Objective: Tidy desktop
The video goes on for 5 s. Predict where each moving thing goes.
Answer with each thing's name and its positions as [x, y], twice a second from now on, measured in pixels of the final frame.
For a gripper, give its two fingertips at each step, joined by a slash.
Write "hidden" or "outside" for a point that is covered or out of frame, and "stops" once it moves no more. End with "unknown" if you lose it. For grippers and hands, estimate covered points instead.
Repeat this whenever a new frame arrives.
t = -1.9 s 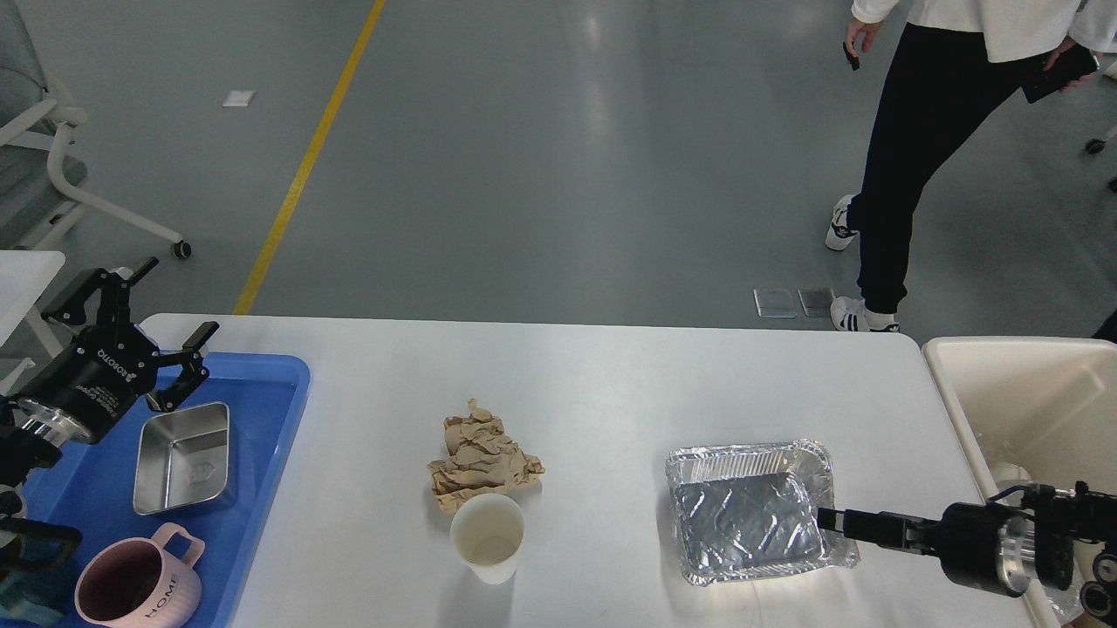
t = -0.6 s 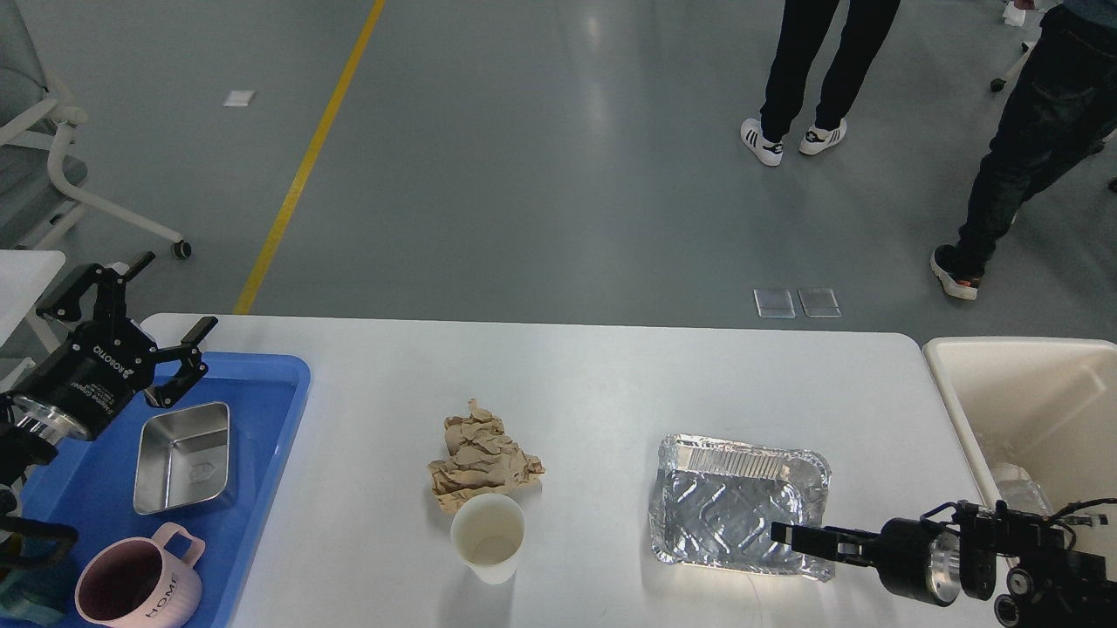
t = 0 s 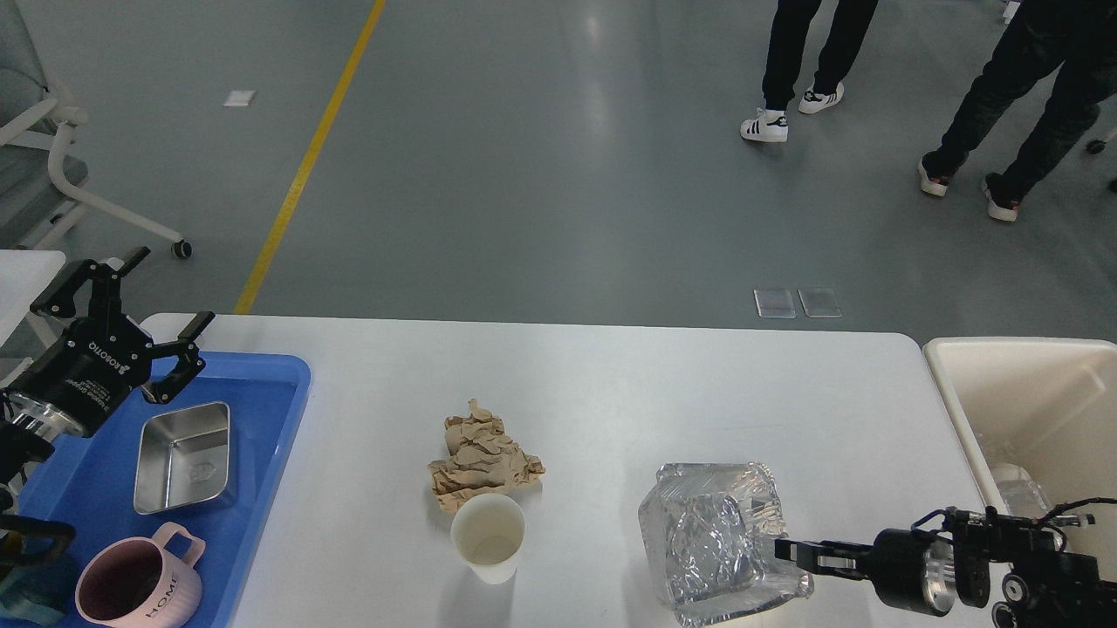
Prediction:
aluminium foil tray: [717, 541] [723, 525] [749, 512] [776, 499] [759, 514] [756, 499] [747, 514] stops
robot's right gripper: [769, 543]/[769, 543] [773, 528]/[773, 528] [827, 495]/[827, 495] [833, 501]/[833, 501] [820, 521]/[820, 521] [795, 526]/[815, 530] [814, 500]/[857, 523] [937, 438]/[978, 476] outside outside outside

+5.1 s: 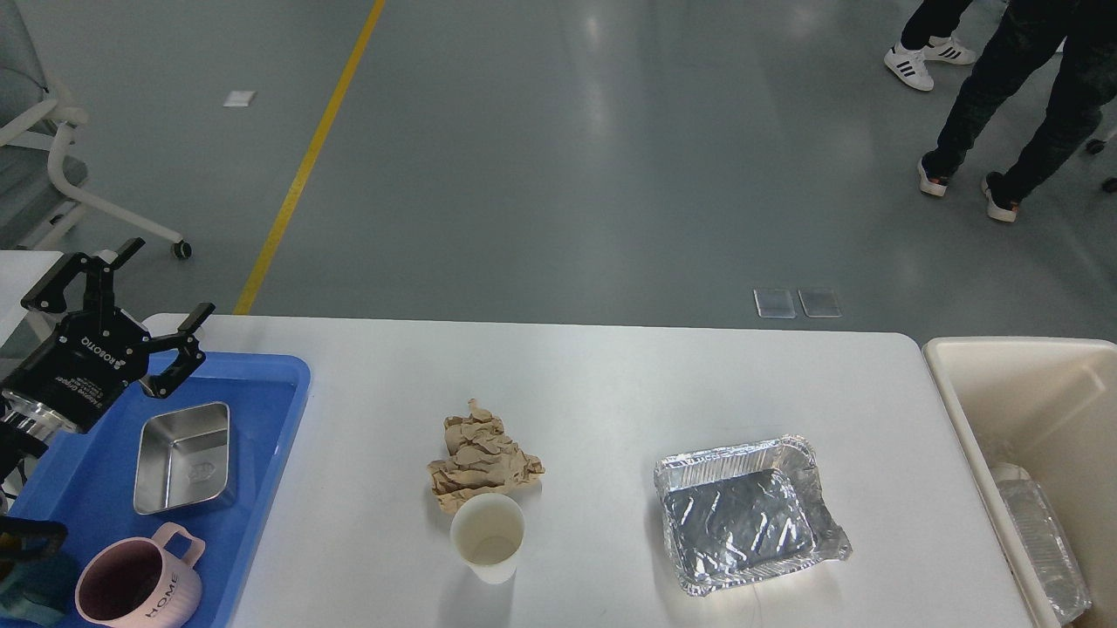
aluminium foil tray: [747, 515] [747, 515] [747, 515] [747, 515] [738, 512] [738, 513] [738, 513] [738, 513] [734, 513] [732, 497] [740, 502]
robot's left gripper: [149, 240]/[212, 299] [151, 236]/[213, 296] [150, 234]/[212, 295] [149, 237]/[212, 298] [140, 241]/[204, 301] [140, 242]/[204, 301] [139, 241]/[204, 301] [137, 240]/[201, 300] [134, 239]/[199, 299] stops
robot's right gripper: outside outside [955, 490]/[1012, 517] [872, 525]/[927, 535] [830, 523]/[883, 528] [825, 511]/[878, 515] [805, 509]/[854, 518] [779, 516]/[828, 524] [769, 532]/[788, 533] [772, 537]/[777, 537] [779, 547]/[779, 547]

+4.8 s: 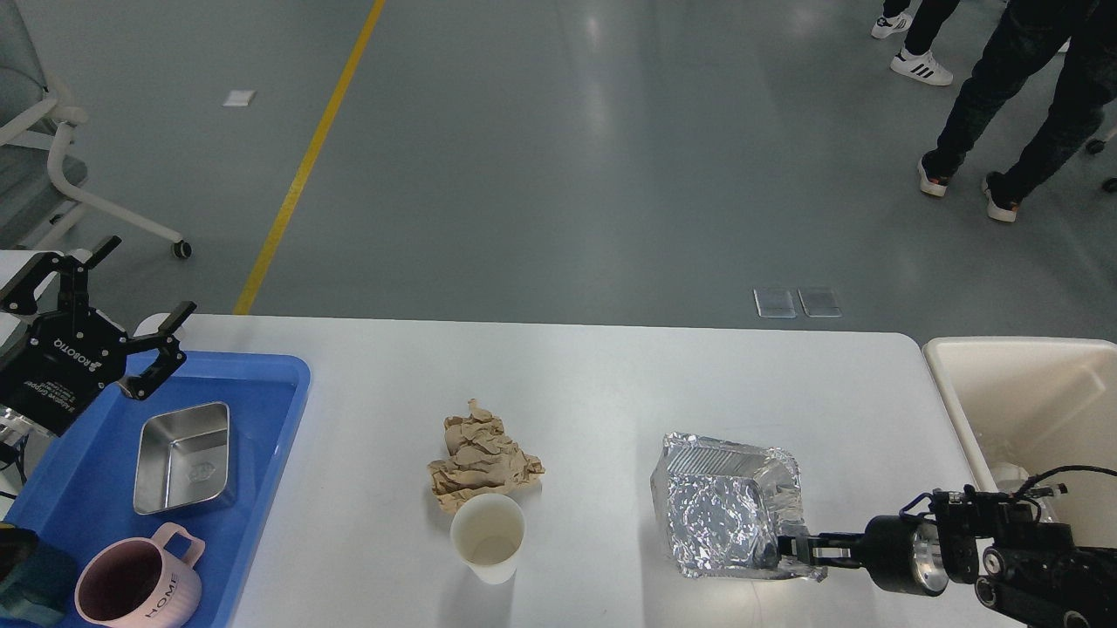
aluminium foil tray: [730, 508] [756, 494] [821, 487] [852, 472] [819, 417] [768, 363] [733, 361] [713, 362] [696, 359] [686, 355] [677, 351]
robot's left gripper: [127, 238]/[193, 298] [129, 239]/[196, 299] [130, 239]/[197, 299] [131, 237]/[198, 297] [134, 235]/[201, 295] [133, 236]/[200, 296] [132, 233]/[199, 293] [167, 256]/[217, 318] [112, 246]/[153, 312] [28, 268]/[30, 339] outside
robot's right gripper: [774, 542]/[774, 542] [799, 528]/[799, 528] [860, 506]/[860, 506] [919, 487]/[919, 487] [884, 431]/[884, 431] [841, 377]/[841, 377] [802, 386]/[802, 386] [782, 396]/[782, 396] [761, 392]/[761, 392] [747, 382]/[747, 382] [744, 379]/[744, 379]

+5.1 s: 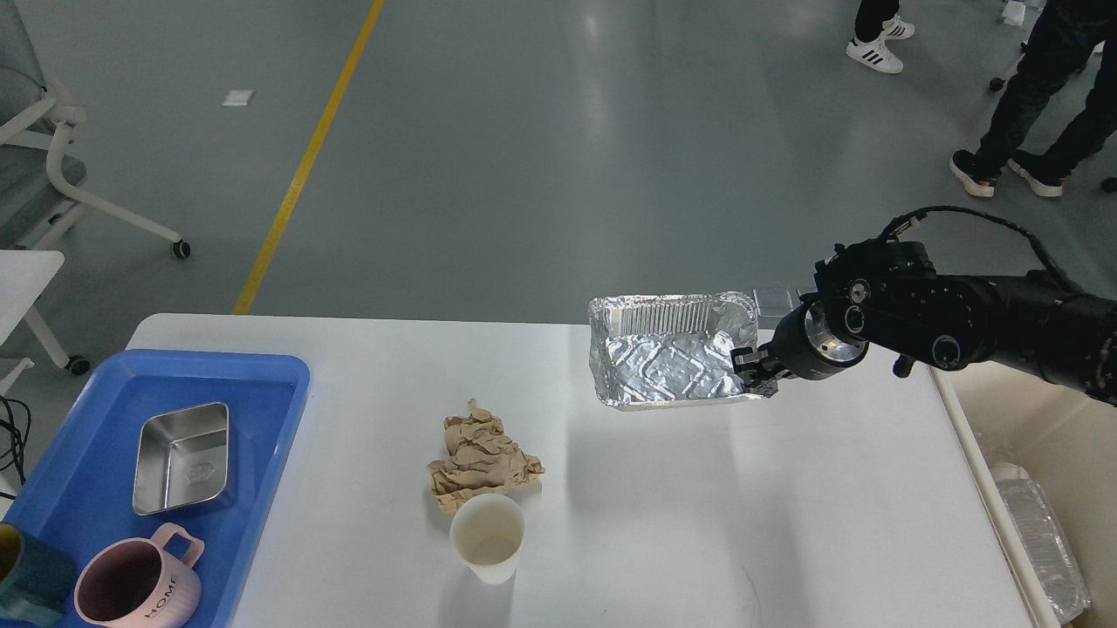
aluminium foil tray: [675, 351] [675, 340] [669, 340] [666, 338] [663, 336] [657, 335] [641, 325] [627, 321] stops
white paper cup: [489, 537] [489, 537] [489, 537] [489, 537] [489, 537] [489, 537] [489, 537] [487, 537] [475, 546] [471, 554] [428, 492]
robot's left gripper: outside [82, 277]/[37, 331] [170, 365]/[112, 398] [182, 364]/[128, 396] [251, 415]/[194, 421] [370, 442]/[319, 428] [442, 498]/[398, 465] [476, 521]/[447, 493] [471, 514]/[464, 507] [469, 528]/[468, 527] [434, 483]/[433, 482]
robot's right gripper: [743, 379]/[743, 379] [743, 368]/[743, 368] [736, 368]/[736, 368] [734, 366]/[734, 366] [732, 362]/[732, 362] [724, 362]/[724, 362] [711, 350]/[711, 350] [699, 346]/[699, 346] stops

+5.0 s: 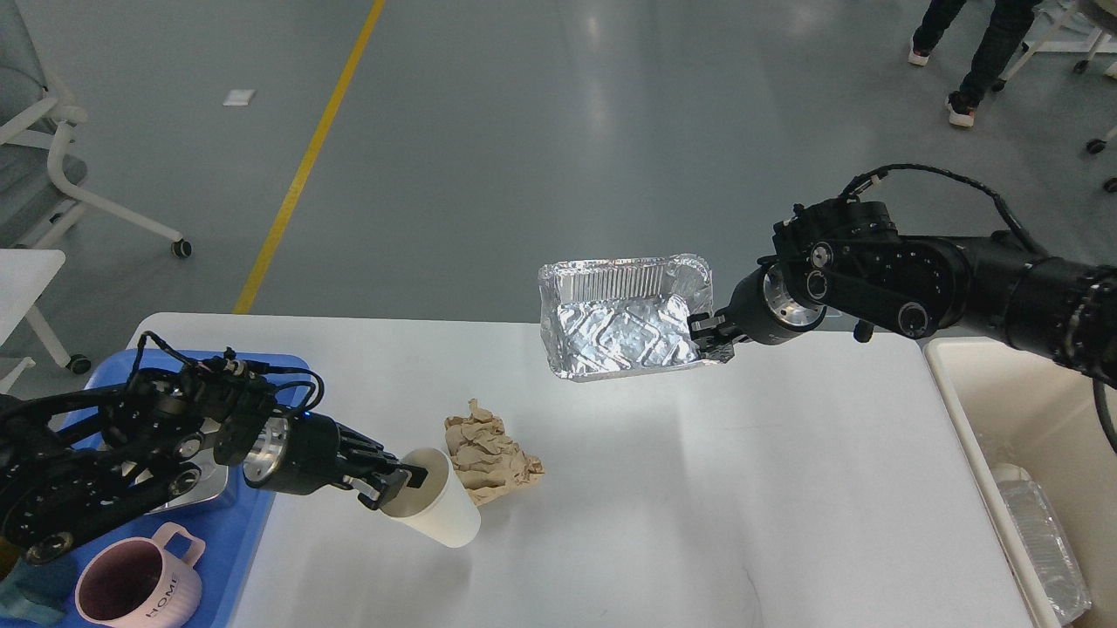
white paper cup: [431, 497] [357, 364] [395, 233] [510, 258] [595, 279] [615, 291] [622, 302] [644, 300] stops
robot's left gripper: [436, 488]/[435, 487] [349, 345]/[348, 344] [386, 206]/[384, 204] [522, 261]/[519, 258] [587, 253]/[584, 250] [609, 266]/[605, 263] [621, 276]/[602, 262] [637, 271]/[589, 243] [576, 192]/[520, 187] [332, 220]/[279, 238] [205, 317]/[147, 348]

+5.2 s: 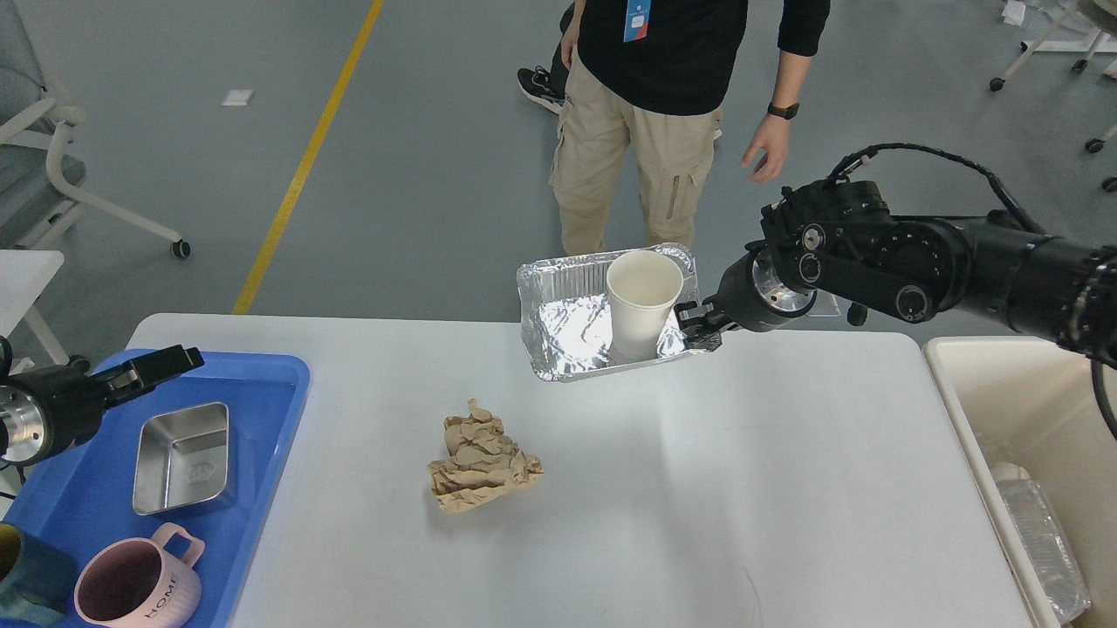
crumpled brown paper: [482, 461] [482, 461] [482, 461] [482, 461] [482, 461] [482, 461] [481, 459] [479, 455] [468, 452] [415, 434] [344, 399]
robot's left gripper: [198, 347]/[137, 377] [185, 360]/[119, 384] [190, 384]/[120, 396] [229, 385]/[167, 392] [329, 377]/[268, 372] [429, 428]/[377, 400] [491, 456]/[446, 419] [468, 453]/[459, 446] [466, 463]/[466, 463] [396, 450]/[395, 448] [310, 384]/[307, 383]

